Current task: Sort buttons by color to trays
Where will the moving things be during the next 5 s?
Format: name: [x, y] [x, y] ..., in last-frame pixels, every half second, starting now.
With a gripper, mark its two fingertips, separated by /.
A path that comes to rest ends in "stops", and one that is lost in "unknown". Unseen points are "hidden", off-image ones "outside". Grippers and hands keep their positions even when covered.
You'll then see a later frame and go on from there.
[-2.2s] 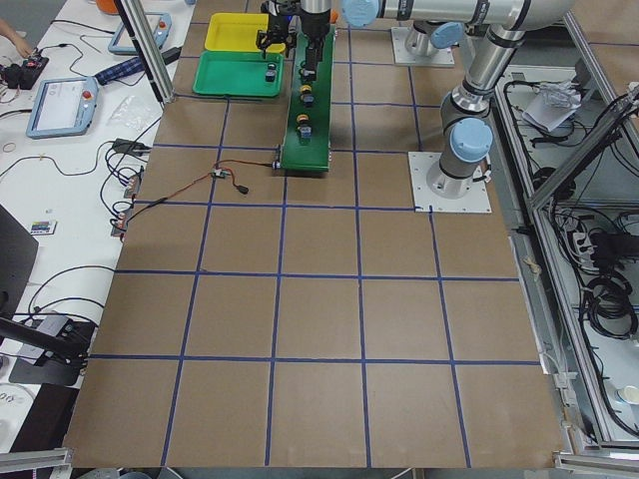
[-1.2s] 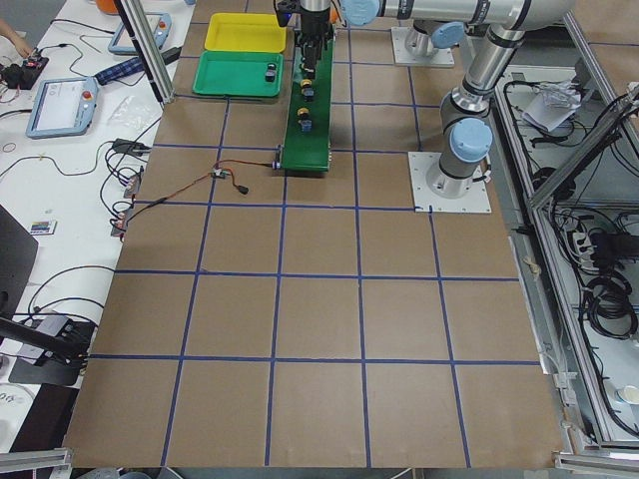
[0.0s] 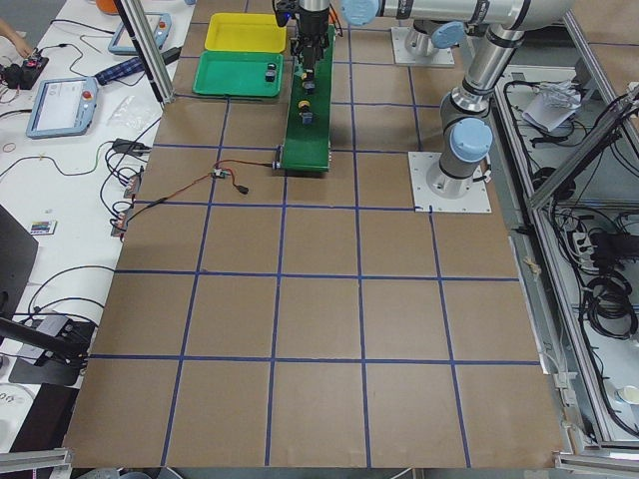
yellow push button: [309, 83] [309, 80] [309, 78] [309, 76] [309, 74] [309, 71] [309, 69] [310, 67] hidden hidden hidden
yellow push button: [306, 112] [306, 108] [306, 105] [306, 102] [307, 99] [307, 96] [307, 93] [308, 90] [308, 87] [308, 83] [309, 81]
robot's right gripper: [301, 64]/[322, 59] [305, 65]/[317, 62] [291, 56]/[301, 54] [264, 59]/[274, 58] [256, 78]/[266, 77] [253, 70]/[274, 67] [281, 57]/[303, 52] [301, 60]/[322, 55] [303, 62]/[324, 57] [306, 66]/[325, 60] [302, 53]/[311, 51]

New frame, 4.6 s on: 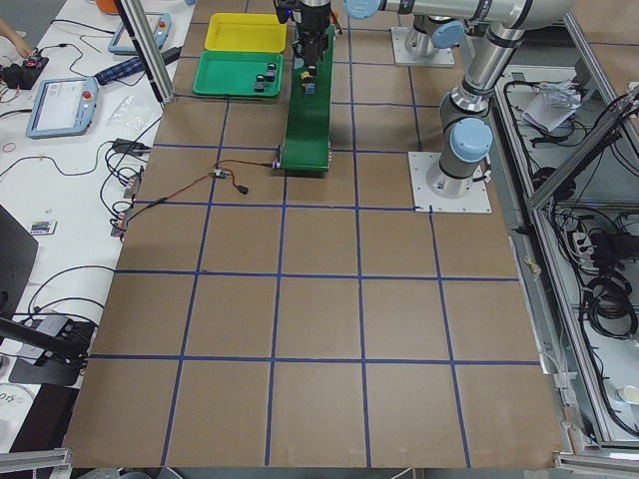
yellow push button: [309, 83] [309, 81] [309, 79] [310, 77] [310, 74] [310, 71] [310, 69] [310, 65] hidden hidden hidden
robot's right gripper: [306, 65]/[324, 60] [300, 51]/[309, 49] [277, 32]/[286, 30] [269, 33]/[277, 31] [273, 22]/[291, 17] [296, 23]/[316, 16] [305, 43]/[327, 38] [304, 57]/[326, 52] [303, 62]/[324, 57] [305, 65]/[321, 60] [301, 54]/[310, 52]

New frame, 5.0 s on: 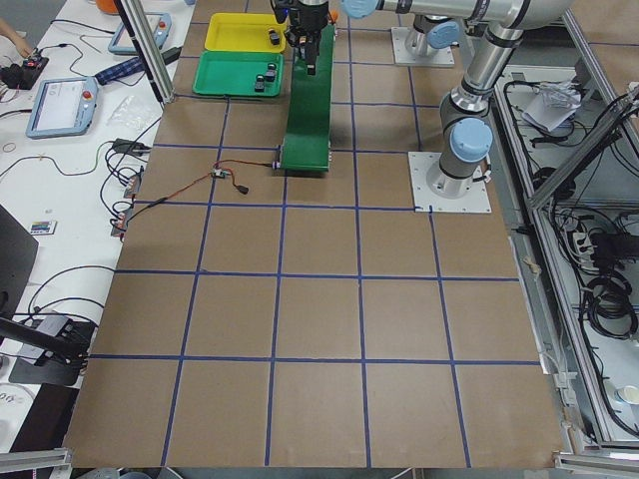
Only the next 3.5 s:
robot's right gripper: [302, 56]/[311, 54] [280, 34]/[289, 33] [264, 28]/[273, 27] [261, 32]/[270, 30] [257, 28]/[275, 24] [272, 11]/[285, 1] outside outside

